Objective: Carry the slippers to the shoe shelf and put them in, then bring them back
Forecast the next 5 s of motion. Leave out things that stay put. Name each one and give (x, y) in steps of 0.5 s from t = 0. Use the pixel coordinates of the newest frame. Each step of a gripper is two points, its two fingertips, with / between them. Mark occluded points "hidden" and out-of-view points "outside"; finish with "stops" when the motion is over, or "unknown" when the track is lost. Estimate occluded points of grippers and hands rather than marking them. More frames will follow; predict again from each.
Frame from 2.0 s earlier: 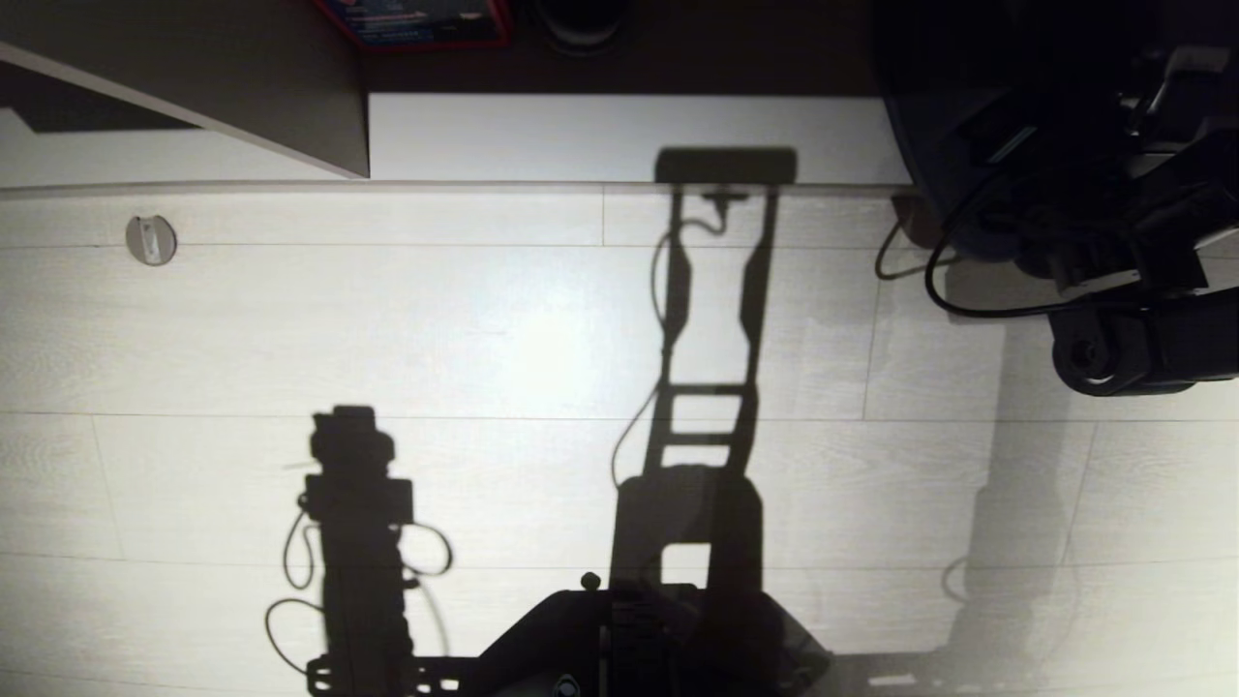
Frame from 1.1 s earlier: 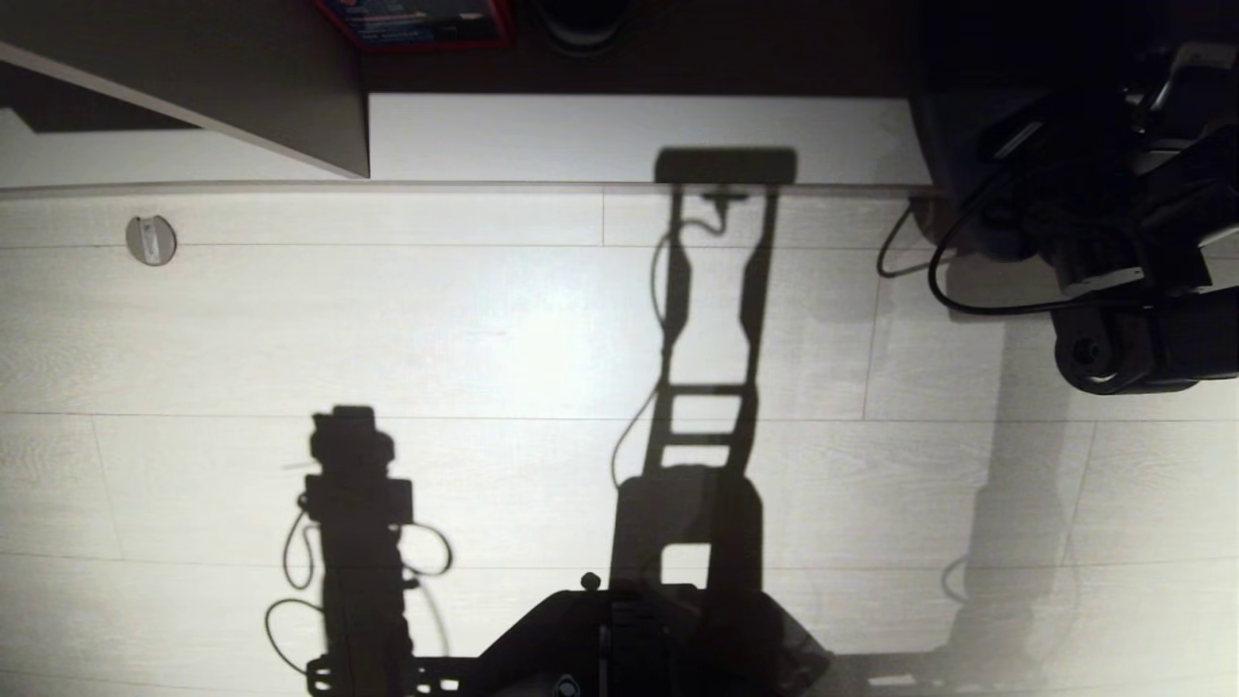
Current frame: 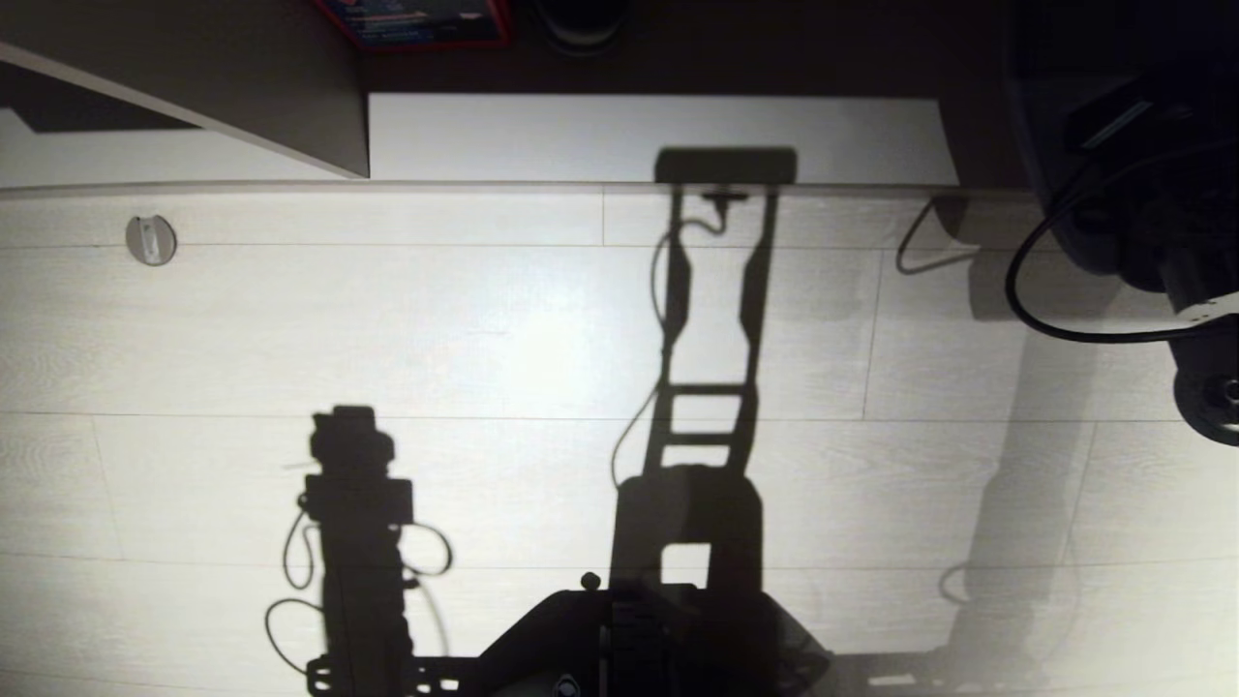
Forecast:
dark grey slipper: (1096, 101) (1147, 173) (1170, 307) (1189, 448) (1191, 570) (1149, 657) (1143, 668) stops
dark grey slipper: (1216, 105) hidden (1224, 190) (1227, 248) hidden (1220, 593) (1220, 616) stops
robot's right gripper: (1124, 46)/(1128, 46) (1174, 122)/(1179, 123) (1186, 264)/(1191, 265) (1233, 410)/(1237, 410) outside outside outside stops

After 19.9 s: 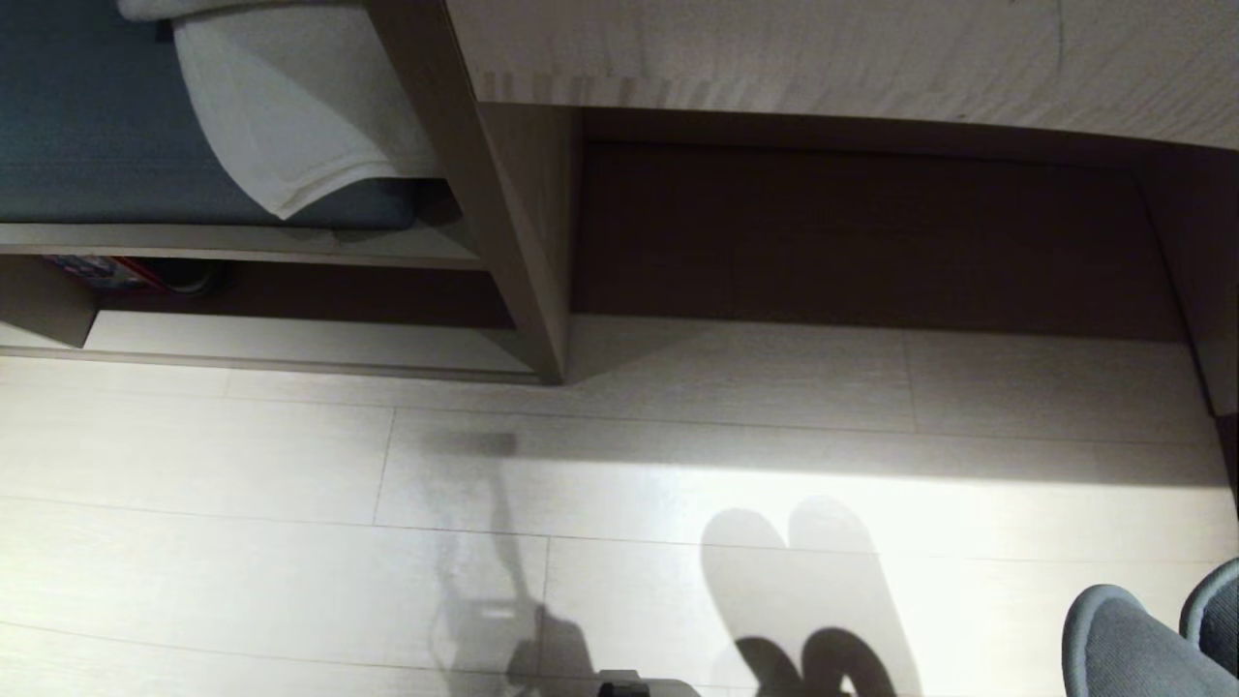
dark grey slipper: (1146, 672) (1146, 672) (1146, 672) (1144, 672) (1142, 672) (1142, 672) (1142, 672) (1148, 670) (1165, 636) (1197, 557) (1174, 461)

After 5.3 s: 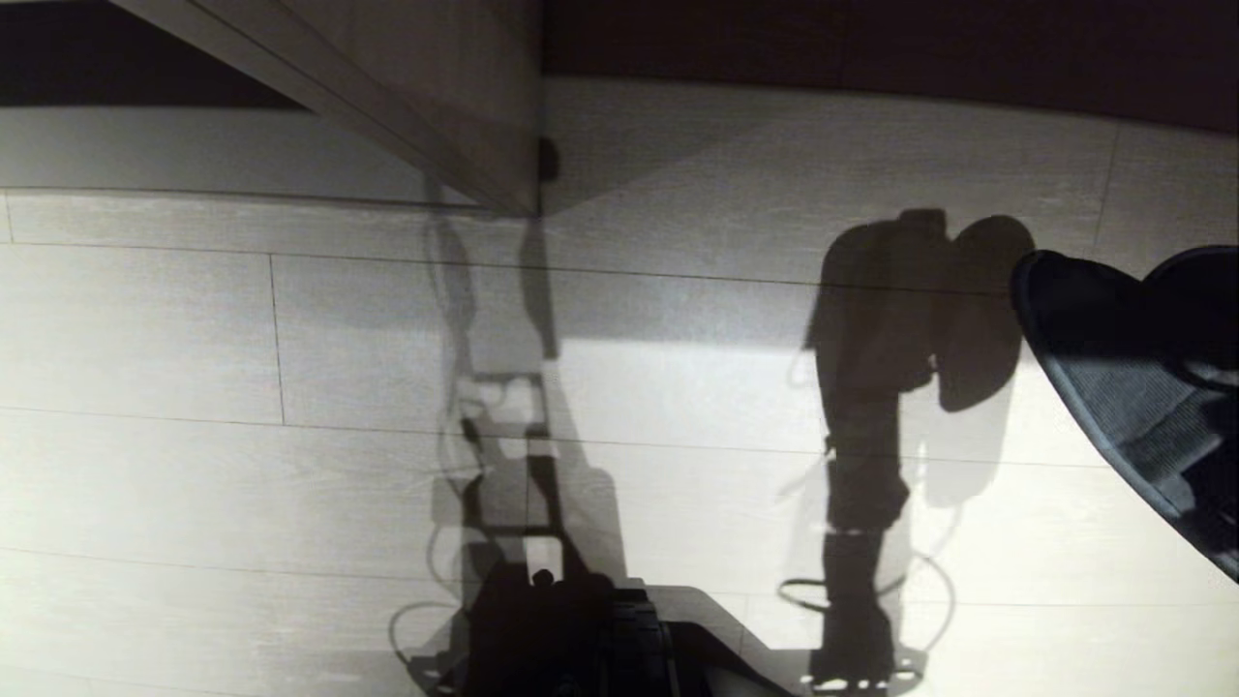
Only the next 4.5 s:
dark grey slipper: (1146, 407) (1117, 338) (1084, 263) (1048, 185) (1020, 135) (1002, 126) (987, 139) (973, 152) (967, 156) (962, 157)
dark grey slipper: (1212, 345) (1197, 293) (1178, 242) (1149, 178) (1123, 133) (1104, 124) (1086, 134) (1069, 149) (1063, 158) (1058, 169)
robot's right gripper: (1194, 393)/(1199, 393) (1147, 304)/(1152, 305) (1114, 239)/(1119, 239) (1097, 155)/(1101, 156) (1071, 111)/(1075, 111) (1060, 99)/(1064, 99) (1040, 121)/(1044, 121) (1022, 136)/(1026, 136) (1016, 144)/(1020, 144) (1012, 145)/(1021, 145)

